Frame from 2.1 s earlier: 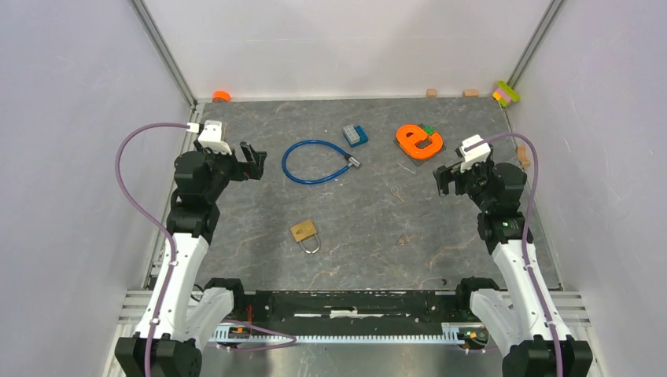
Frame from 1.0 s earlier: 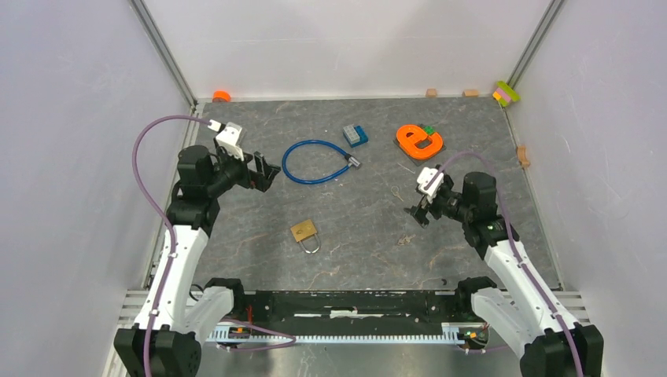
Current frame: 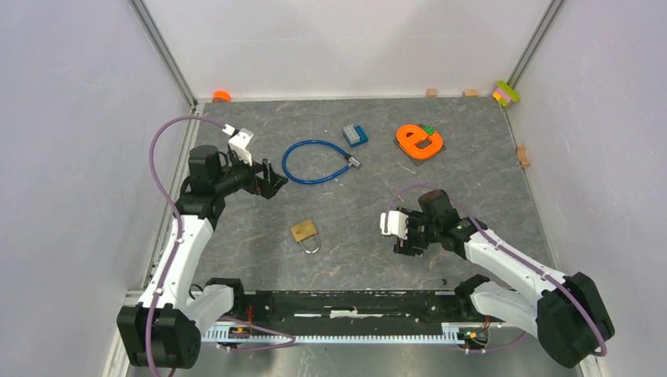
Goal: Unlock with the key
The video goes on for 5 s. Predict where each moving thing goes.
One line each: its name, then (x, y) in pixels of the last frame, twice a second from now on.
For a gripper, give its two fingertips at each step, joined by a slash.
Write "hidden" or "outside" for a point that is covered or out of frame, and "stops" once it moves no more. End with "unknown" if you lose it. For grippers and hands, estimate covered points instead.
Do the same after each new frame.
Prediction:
small key: hidden hidden hidden (404, 241) hidden hidden hidden (362, 215) stops
robot's left gripper: (265, 167)/(286, 178) (265, 166)/(287, 178) (267, 167)/(288, 179) (273, 170)/(294, 183) (275, 171)/(295, 184) (275, 170)/(295, 183) (292, 174)/(310, 189) (334, 179)/(340, 204) (360, 199)/(354, 224) (361, 218)/(360, 222) (361, 218)/(360, 219)
robot's right gripper: (400, 248)/(402, 225) (403, 246)/(404, 230) (400, 238)/(400, 235) (393, 232)/(393, 230) (400, 241)/(399, 232) (400, 235)/(400, 233) (387, 222)/(387, 222) (362, 213)/(362, 213) stops

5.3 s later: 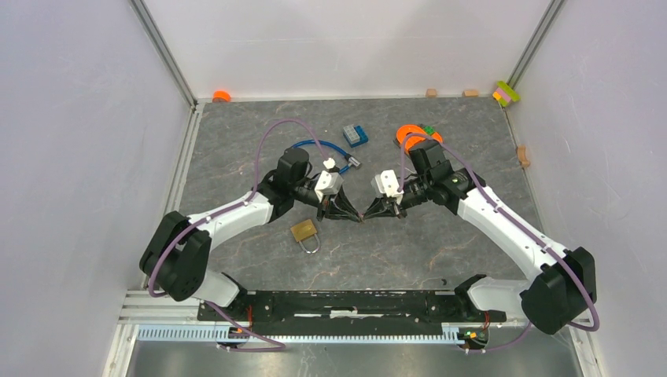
small key: (362, 218) (362, 216) (361, 212) (356, 206) (351, 205) (350, 207) stops
robot's left gripper: (361, 218)/(361, 218) (361, 216)/(361, 216) (360, 211)/(360, 211) (353, 206)/(353, 206) (348, 209)/(348, 209) stops
robot's right gripper: (362, 216)/(362, 216) (364, 213)/(364, 212) (368, 222)/(365, 211) (363, 205)/(363, 192) (356, 206)/(357, 195) (353, 209)/(353, 200) (350, 212)/(350, 205) stops

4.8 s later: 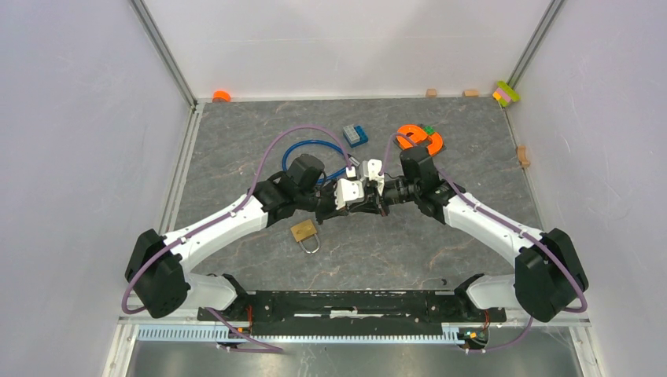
robot's left gripper: (348, 213)/(348, 213) (349, 209)/(350, 215) (337, 185)/(340, 197) (345, 192)/(345, 206) (350, 199)/(350, 203) (351, 201)/(351, 202) (351, 203)/(351, 203) (344, 208)/(344, 208) stops
robot's right gripper: (349, 208)/(349, 208) (351, 207)/(351, 207) (360, 203)/(360, 203) (356, 196)/(356, 196) (356, 195)/(356, 195) (356, 196)/(356, 196) (357, 202)/(357, 193) (358, 208)/(360, 190) (351, 210)/(351, 202) stops

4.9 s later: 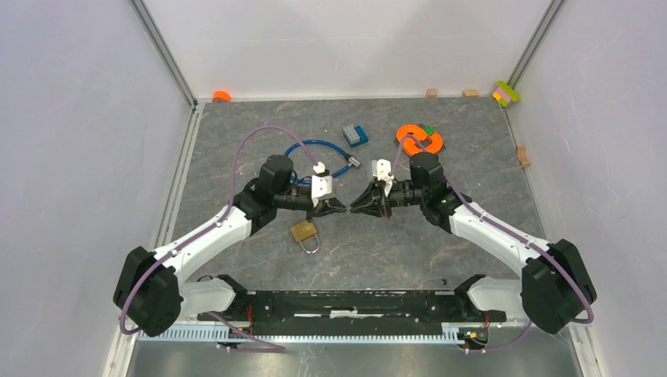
small key: (349, 210) (349, 210) (353, 203) (386, 196) (392, 193) (396, 192) (395, 193) (400, 192) (415, 189) (418, 188) (407, 187)
blue cable lock: (319, 162) (319, 162) (319, 162) (319, 162) (318, 163) (315, 172) (311, 192) stops
robot's left gripper: (347, 209)/(347, 209) (347, 209)/(347, 209) (346, 201)/(347, 220) (338, 164)/(349, 188) (341, 161)/(349, 179) (336, 175)/(339, 181) (319, 207)/(325, 217) (335, 182)/(334, 201) (346, 188)/(331, 201) (350, 199)/(335, 206) (344, 201)/(341, 204)
robot's right gripper: (351, 209)/(351, 206) (351, 208)/(351, 208) (358, 201)/(358, 201) (387, 193)/(387, 193) (396, 187)/(396, 187) (396, 189)/(396, 189) (395, 189)/(395, 189) (403, 187)/(403, 187) (419, 184)/(419, 184) stops

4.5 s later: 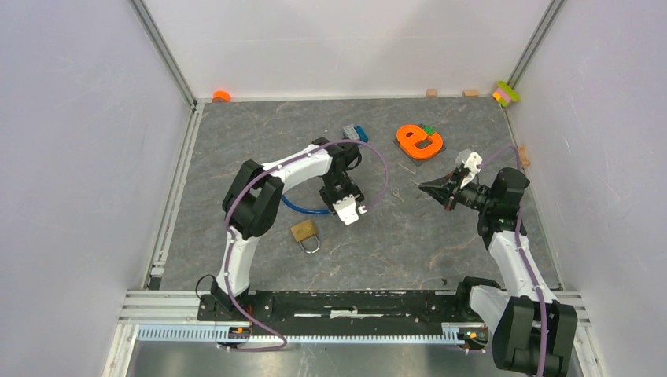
small key: (419, 188) (408, 188) (397, 187) (388, 189) (380, 192) (374, 195) hidden hidden hidden (369, 198) (366, 204)
blue cable lock: (312, 195) (312, 196) (312, 198) (316, 206) (319, 215) (321, 221) (319, 219) (318, 217) (323, 223) (318, 235) (316, 240)
robot's left gripper: (350, 199)/(335, 207) (344, 201)/(341, 204) (341, 179)/(339, 183) (347, 183)/(346, 187) (349, 191)/(348, 195) (347, 198)/(346, 202) (336, 189)/(336, 194) (338, 183)/(338, 187) (343, 189)/(343, 193) (336, 201)/(336, 204) (340, 208)/(339, 211)
robot's right gripper: (420, 185)/(420, 185) (421, 185)/(421, 185) (402, 184)/(402, 184) (387, 185)/(387, 185) (378, 194)/(378, 194) (377, 192)/(377, 192) (386, 178)/(386, 178) (393, 175)/(393, 175) (391, 173)/(391, 173) (372, 198)/(372, 198) (366, 213)/(366, 213)

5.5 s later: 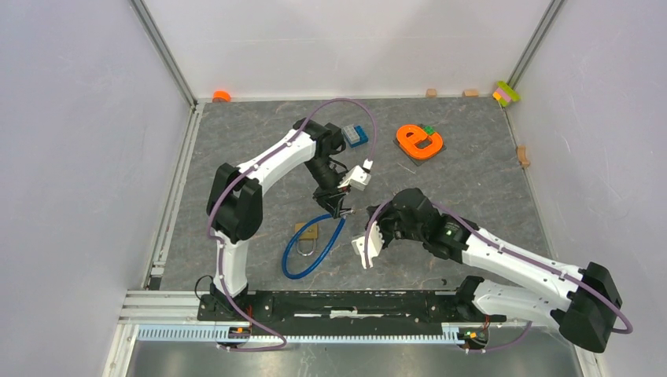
robot's right gripper: (367, 210)/(367, 210) (365, 214)/(365, 214) (364, 216)/(364, 216) (364, 216)/(364, 216) (363, 217)/(363, 217) (363, 216)/(363, 216) (364, 217)/(364, 217) (363, 219)/(363, 219) stops

